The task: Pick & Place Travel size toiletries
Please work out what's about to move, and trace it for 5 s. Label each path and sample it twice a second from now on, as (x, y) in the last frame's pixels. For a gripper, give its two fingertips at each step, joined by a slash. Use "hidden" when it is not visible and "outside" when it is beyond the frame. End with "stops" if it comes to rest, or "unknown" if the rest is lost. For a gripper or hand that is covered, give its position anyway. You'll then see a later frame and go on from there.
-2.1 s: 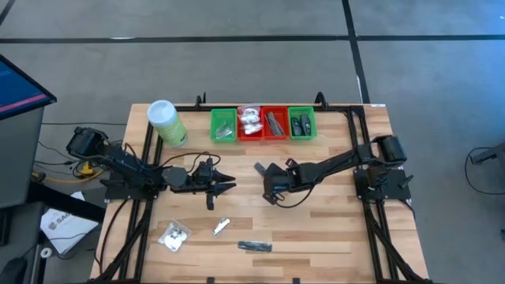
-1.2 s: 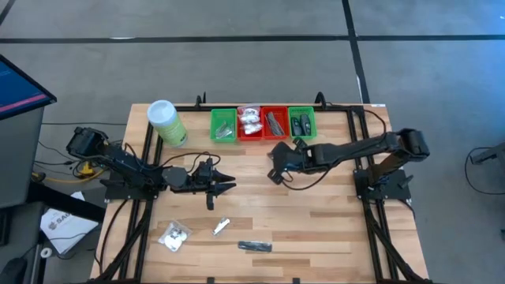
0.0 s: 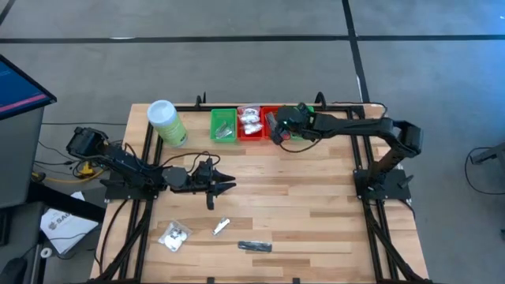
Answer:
robot's left gripper: (236, 179)/(236, 183) (236, 177)/(236, 182) (236, 177)/(236, 181) (236, 177)/(236, 182) (235, 192)/(234, 196) (223, 223)/(223, 227) (229, 239)/(230, 241) (226, 235)/(227, 239) (234, 258)/(233, 263) (228, 275)/(228, 277) (218, 242)/(220, 245)
robot's right gripper: (279, 119)/(279, 119) (279, 117)/(279, 117) (276, 120)/(279, 117) (260, 170)/(261, 166) (253, 203)/(253, 197) (254, 211)/(254, 205) (257, 216)/(256, 210) (259, 217)/(258, 212) (260, 218)/(259, 212) (263, 221)/(262, 215) (263, 222)/(262, 217)

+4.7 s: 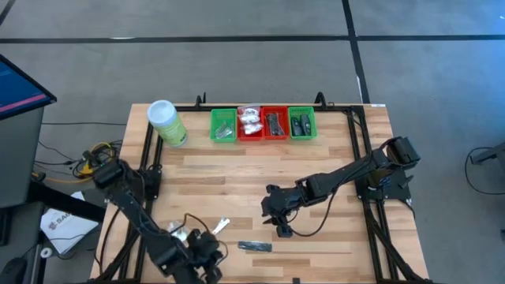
silver nail clipper: (221, 226) (221, 226) (221, 226) (221, 226) (220, 226) (220, 226) (224, 217) (226, 202) (226, 194) (228, 188) (224, 164)
robot's left gripper: (222, 255)/(223, 256) (217, 237)/(222, 243) (213, 228)/(219, 234) (214, 230)/(220, 236) (214, 230)/(217, 234) (214, 230)/(216, 232) (221, 222)/(222, 224) (223, 206)/(225, 208) (222, 195)/(223, 197) (224, 191)/(226, 194) (227, 169)/(228, 171)
robot's right gripper: (263, 223)/(262, 217) (263, 221)/(261, 215) (262, 219)/(261, 213) (262, 219)/(261, 213) (261, 218)/(260, 212) (261, 218)/(260, 212) (257, 218)/(256, 212) (251, 209)/(250, 203) (240, 207)/(239, 200) stops

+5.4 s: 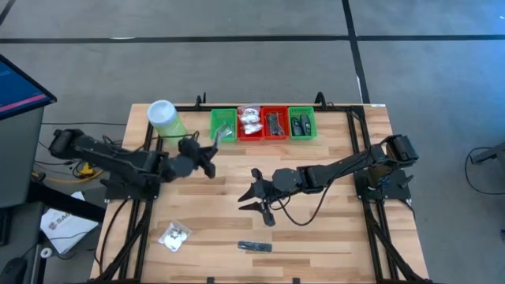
silver nail clipper: (218, 140) (221, 133) (223, 125) (225, 123) (226, 129) stops
robot's left gripper: (215, 147)/(216, 149) (219, 133)/(221, 134) (224, 127)/(225, 128) (223, 127)/(226, 128) (223, 126)/(227, 128) (242, 157)/(244, 161) (239, 215)/(239, 221) (239, 231)/(239, 237) (241, 239)/(241, 244) (242, 240)/(242, 245) (240, 247)/(239, 252)
robot's right gripper: (239, 209)/(238, 203) (240, 209)/(239, 203) (241, 209)/(239, 203) (241, 209)/(239, 203) (242, 209)/(240, 203) (251, 219)/(250, 213) (261, 244)/(259, 238) (260, 264)/(259, 258) (259, 257)/(259, 246) (261, 254)/(261, 242) (260, 252)/(259, 240)

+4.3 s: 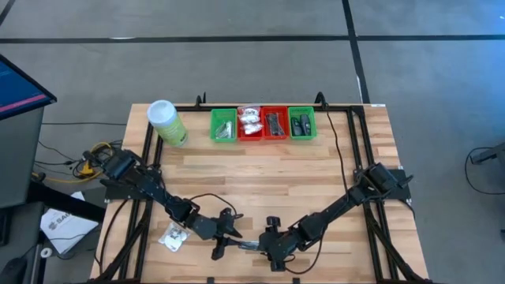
robot's left gripper: (242, 239)/(241, 245) (242, 242)/(241, 248) (241, 249)/(240, 254) (244, 245)/(244, 251) (249, 243)/(248, 254) (251, 241)/(250, 251) (251, 243)/(251, 247) (252, 245)/(252, 245) (253, 244)/(253, 244) (248, 241)/(248, 241) (245, 250)/(245, 250)

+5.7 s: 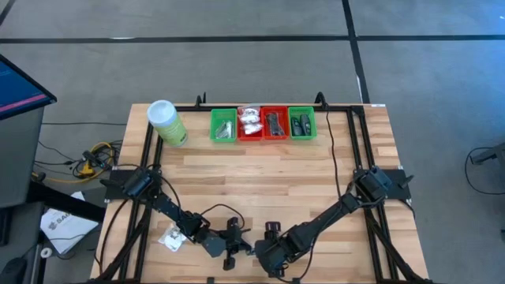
robot's left gripper: (248, 247)/(248, 247) (247, 248)/(247, 248) (249, 249)/(249, 249) (246, 245)/(246, 245) (245, 243)/(245, 244) (253, 238)/(253, 243) (253, 235)/(253, 241) (253, 238)/(253, 244) (253, 245)/(252, 251) (253, 246)/(253, 252) (252, 241)/(252, 246)
robot's right gripper: (267, 255)/(266, 242) (267, 246)/(267, 245) (265, 245)/(265, 245) (267, 240)/(267, 240) (271, 234)/(271, 234) (281, 236)/(280, 228) (277, 242)/(275, 228) (276, 241)/(275, 231) (270, 243)/(269, 233) stops

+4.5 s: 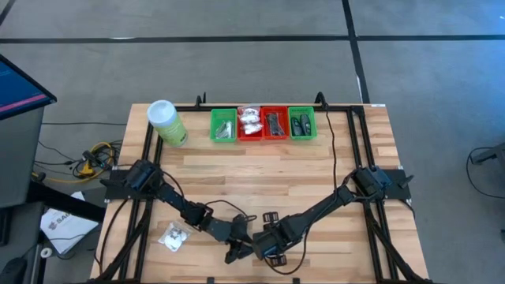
robot's left gripper: (253, 246)/(253, 252) (252, 241)/(252, 246) (251, 240)/(252, 247) (249, 247)/(249, 255) (251, 250)/(251, 258) (250, 256)/(250, 256) (252, 251)/(252, 251) (250, 245)/(250, 245) stops
robot's right gripper: (269, 243)/(268, 234) (269, 243)/(268, 234) (269, 243)/(268, 234) (268, 244)/(267, 235) (265, 243)/(264, 236) (265, 239)/(265, 239) (267, 234)/(267, 234) (266, 236)/(266, 235) (267, 240)/(266, 227) (264, 238)/(262, 225) (262, 241)/(261, 232)

